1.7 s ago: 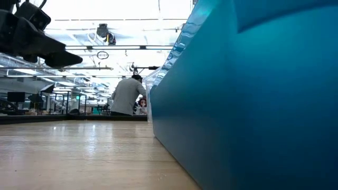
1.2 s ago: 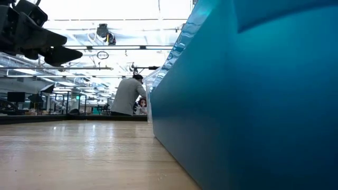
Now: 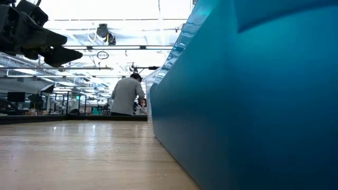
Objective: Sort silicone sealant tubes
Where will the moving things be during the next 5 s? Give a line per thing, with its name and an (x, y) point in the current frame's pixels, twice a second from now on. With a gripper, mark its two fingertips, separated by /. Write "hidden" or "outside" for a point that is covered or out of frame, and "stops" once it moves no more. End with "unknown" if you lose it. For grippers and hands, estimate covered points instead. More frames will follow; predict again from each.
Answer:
robot's left gripper: (83, 55)/(68, 42) (83, 56)/(68, 43) (85, 53)/(69, 42) (89, 61)/(76, 51) (91, 67)/(81, 57) (91, 77)/(83, 67) (90, 81)/(84, 67) (94, 71)/(87, 56) stops
robot's right gripper: (278, 45)/(265, 56) (273, 55)/(263, 64) (273, 56)/(263, 64) (272, 58)/(262, 66) (269, 60)/(261, 68) (269, 64)/(260, 72) (268, 70)/(260, 75) (268, 67)/(259, 73) stops

